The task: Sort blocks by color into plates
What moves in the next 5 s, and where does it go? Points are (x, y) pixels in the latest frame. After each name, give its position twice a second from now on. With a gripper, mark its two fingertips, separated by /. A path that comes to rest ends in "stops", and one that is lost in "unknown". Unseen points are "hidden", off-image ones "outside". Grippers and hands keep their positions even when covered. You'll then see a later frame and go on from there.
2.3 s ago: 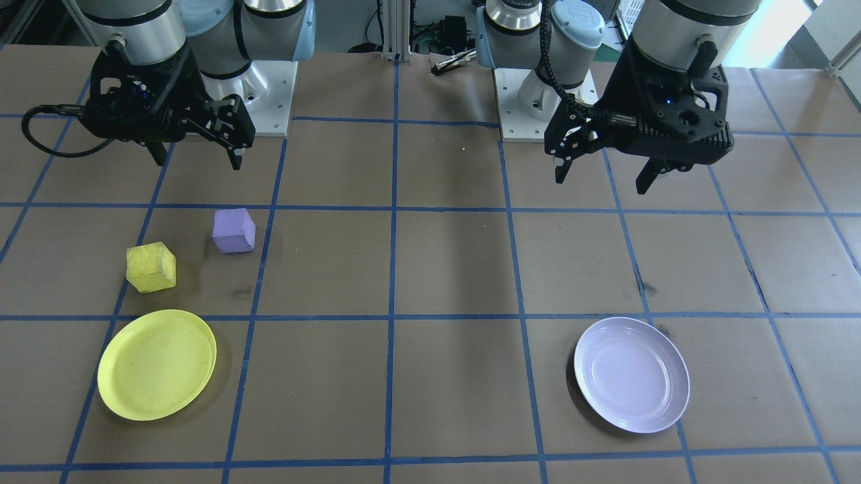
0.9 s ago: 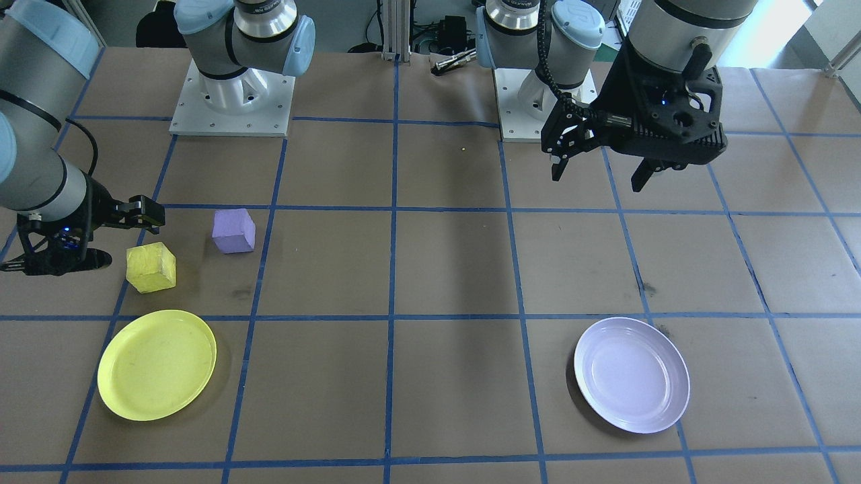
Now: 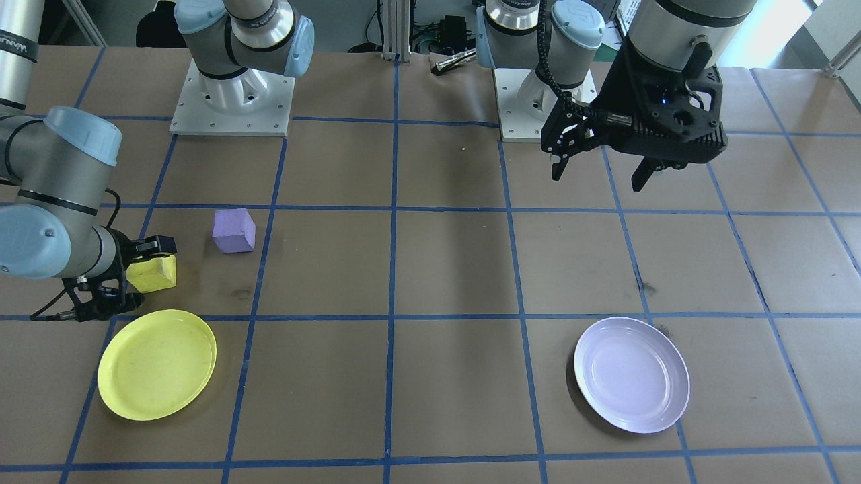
yellow block: (151, 266) (151, 266) (146, 268) (131, 274) (116, 280) (125, 307) (140, 340) (159, 357) (172, 362) stops
robot's left gripper: (633, 184)/(559, 174) (633, 185)/(559, 175) (633, 186)/(558, 176) (633, 186)/(558, 177) (637, 174)/(561, 165) (633, 169)/(558, 159) (633, 174)/(558, 163) (635, 169)/(559, 159) (633, 136)/(557, 125) (609, 157)/(536, 141) (655, 151)/(579, 150)
robot's right gripper: (165, 253)/(111, 265) (165, 261)/(121, 271) (143, 274)/(139, 275) (138, 280)/(137, 280) (109, 278)/(108, 278) (121, 328)/(113, 329) (168, 342)/(108, 352) (174, 317)/(116, 327) (198, 245)/(146, 251) (240, 220)/(193, 223) (248, 225)/(202, 229)

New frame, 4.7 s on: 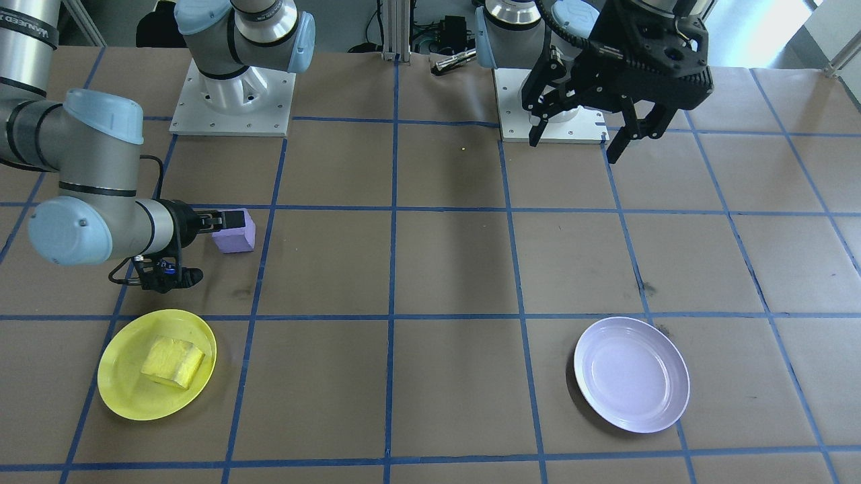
purple block: (234, 230) (233, 232) (232, 234) (234, 235) (297, 238) (361, 243) (423, 250) (456, 260) (456, 265) stops
robot's left gripper: (624, 168)/(550, 157) (661, 140)/(584, 141) (668, 117)/(590, 120) (660, 109)/(584, 113) (646, 100)/(570, 100) (646, 83)/(569, 81) (649, 57)/(571, 55) (636, 50)/(562, 48) (631, 5)/(562, 5) (629, 15)/(561, 15) (621, 29)/(554, 28)
robot's right gripper: (246, 221)/(200, 225) (244, 225)/(214, 228) (236, 227)/(236, 227) (234, 230)/(234, 230) (285, 232)/(285, 232) (386, 234)/(386, 234) (455, 245)/(447, 245) (481, 245)/(434, 248) (478, 248)/(431, 251) (451, 252)/(399, 259) (344, 249)/(287, 265)

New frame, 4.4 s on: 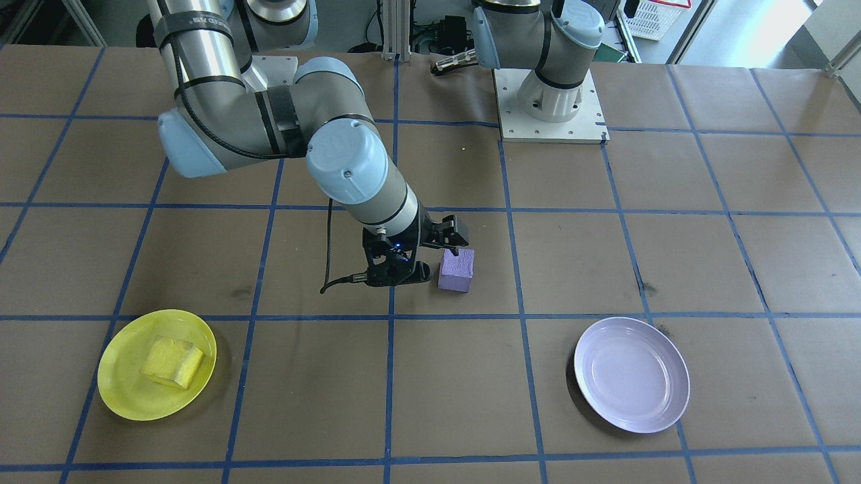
robot's left gripper: (629, 13)/(562, 14) (625, 24)/(558, 24) (588, 108)/(525, 102) (573, 202)/(512, 195) (516, 248)/(457, 239) (505, 253)/(449, 243) (499, 255)/(446, 253) (489, 268)/(440, 267) (487, 267)/(438, 265) stops
robot's right gripper: (460, 251)/(408, 256) (362, 251)/(305, 266) (260, 219)/(194, 235) (238, 188)/(168, 203) (237, 179)/(167, 192) (239, 177)/(169, 191) (239, 179)/(169, 191) stops

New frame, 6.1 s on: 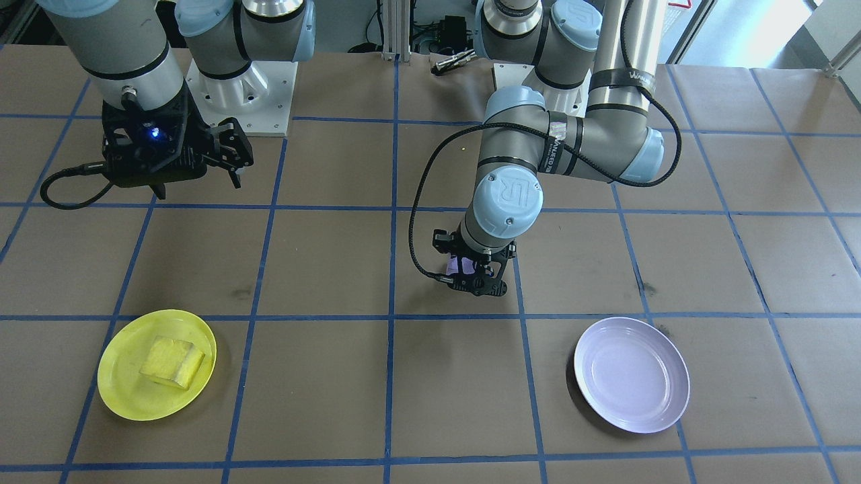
purple block: (463, 266) (543, 296) (624, 326) (658, 347) (652, 360) (647, 374) stops
robot's left gripper: (463, 259)/(463, 259) (524, 261)/(523, 261) (638, 308)/(637, 308) (663, 341)/(662, 341) (654, 359)/(642, 359) (673, 369)/(627, 368) (678, 376)/(630, 376) (655, 343)/(601, 344) (626, 247)/(564, 250) (620, 174)/(559, 178) (619, 169)/(560, 174)
robot's right gripper: (236, 185)/(167, 195) (236, 184)/(166, 191) (234, 185)/(164, 191) (234, 185)/(164, 192) (232, 185)/(162, 192) (230, 185)/(160, 192) (230, 185)/(160, 191) (226, 185)/(155, 191) stops

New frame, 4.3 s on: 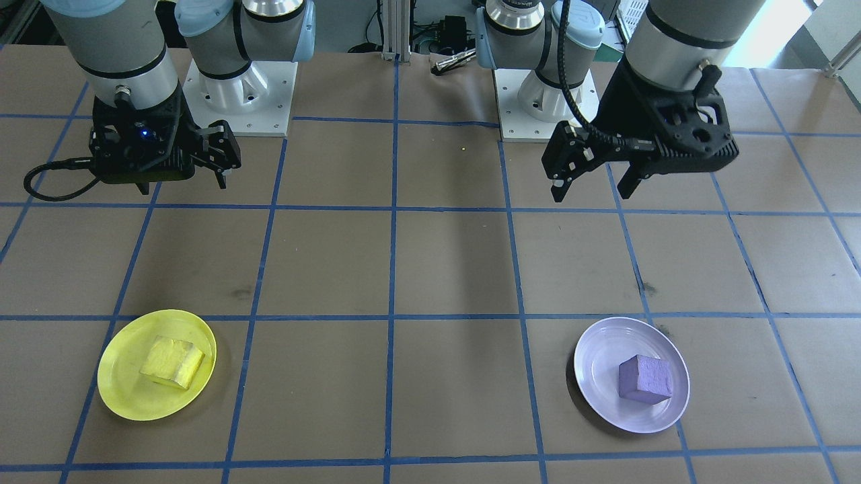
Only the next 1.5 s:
robot's left gripper: (621, 195)/(559, 198) (620, 168)/(560, 173) (621, 169)/(561, 174) (629, 165)/(566, 171)

